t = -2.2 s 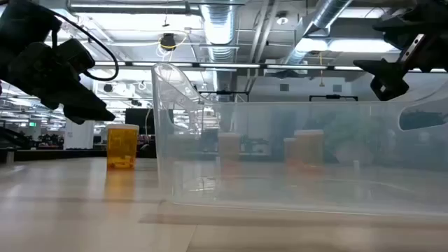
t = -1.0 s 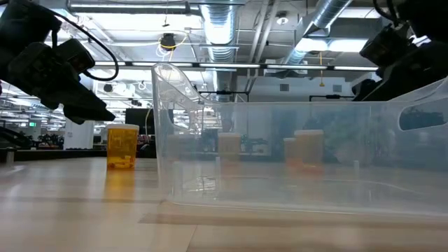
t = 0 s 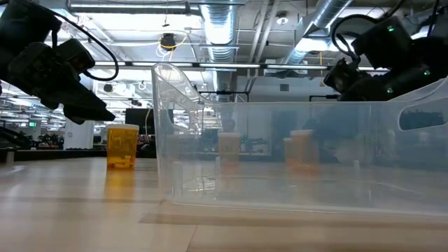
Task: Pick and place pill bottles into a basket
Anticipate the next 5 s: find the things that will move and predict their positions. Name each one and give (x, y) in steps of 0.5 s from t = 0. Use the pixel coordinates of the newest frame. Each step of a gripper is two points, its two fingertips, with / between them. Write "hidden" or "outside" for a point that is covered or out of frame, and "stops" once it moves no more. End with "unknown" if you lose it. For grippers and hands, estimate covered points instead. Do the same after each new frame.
clear plastic basket: (308, 150) (308, 150) (308, 150) (308, 150) (308, 150) (308, 150) (309, 137) (310, 123) (310, 113) stops
orange pill bottle with white cap: (305, 151) (303, 150) (301, 148) (300, 146) (294, 100) (323, 29) (329, 58) (334, 88) (341, 110) (351, 101) (374, 138)
robot's right gripper: (307, 140)/(302, 142) (301, 133)/(295, 138) (300, 149)/(293, 151) (293, 140)/(287, 142) (291, 84)/(282, 92) (332, 9)/(308, 33) (336, 40)/(309, 62) (330, 93)/(306, 108) (341, 107)/(312, 120) (361, 101)/(322, 116) (366, 100)/(318, 115)

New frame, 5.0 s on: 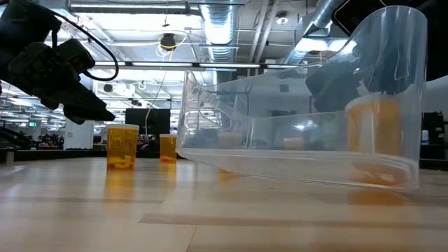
clear plastic basket: (309, 115) (308, 134) (308, 146) stops
orange pill bottle with white cap: (293, 151) (293, 151) (293, 151) (293, 151) (293, 151) (293, 151) (293, 151) (292, 151) (290, 150) (278, 142) (265, 105)
robot's right gripper: (366, 100)/(318, 115) outside/(269, 21) (225, 49)/(224, 66) (234, 88)/(240, 98) (276, 101)/(282, 109) (305, 133)/(316, 135) (295, 146)/(308, 146) (285, 143)/(296, 144) (281, 141)/(290, 143) (273, 136)/(281, 139) (236, 77)/(242, 86)

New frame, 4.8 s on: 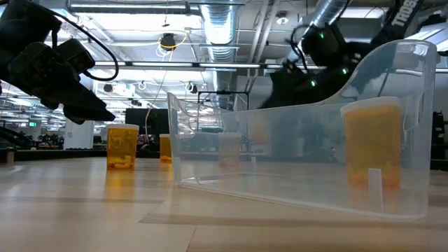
orange pill bottle with white cap: (260, 130) (271, 68) (281, 6) (292, 42) (303, 77) (314, 113) (319, 141) (319, 143) stops
robot's right gripper: (250, 111)/(257, 116) (234, 23)/(236, 39) outside/(274, 2) (321, 18)/(300, 44) (309, 64)/(293, 81) (319, 92)/(299, 105) (320, 90)/(297, 104) (301, 75)/(282, 89) (245, 82)/(245, 90) (242, 115)/(245, 120) (223, 130)/(229, 132)

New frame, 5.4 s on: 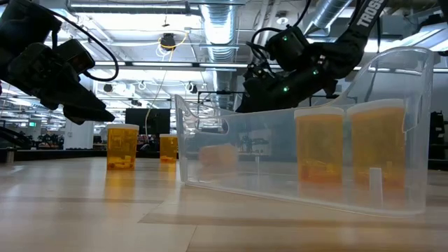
orange pill bottle with white cap: (218, 156) (220, 156) (220, 156) (220, 156) (220, 156) (233, 157) (239, 157) (233, 156) (229, 156) stops
robot's right gripper: (223, 129)/(228, 132) (202, 98)/(213, 115) (196, 89)/(208, 110) (206, 106)/(220, 125) (196, 126)/(211, 145) (195, 129)/(213, 146) (210, 138)/(231, 152) (223, 139)/(245, 150) (219, 135)/(238, 147) (213, 148)/(232, 160) (217, 150)/(236, 161)

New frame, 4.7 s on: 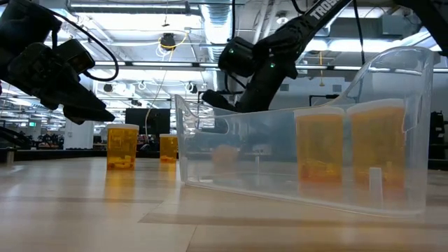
orange pill bottle with white cap: (225, 155) (229, 155) (243, 155) (251, 155) (248, 155) (247, 155) (241, 155) (235, 155) (224, 123) (211, 82) (210, 19)
robot's right gripper: (215, 149)/(234, 161) (217, 150)/(237, 162) (225, 152)/(246, 161) (243, 134)/(262, 137) (242, 133)/(260, 136) (240, 140)/(259, 144) (235, 138)/(253, 143) (226, 158)/(245, 163) (225, 155)/(238, 158) (199, 105)/(210, 111) (206, 18)/(215, 29)

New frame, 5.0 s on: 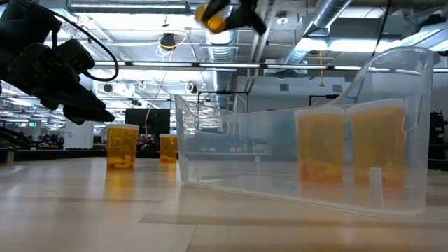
orange pill bottle with white cap: (210, 19) hidden hidden (307, 34) (266, 33) (253, 56) (253, 128) (261, 144) stops
robot's right gripper: (206, 18)/(215, 29) outside outside (290, 45)/(300, 63) (243, 52)/(256, 72) (235, 68)/(250, 85) (222, 73)/(240, 92) (221, 52)/(238, 73) (209, 11)/(221, 33) outside outside

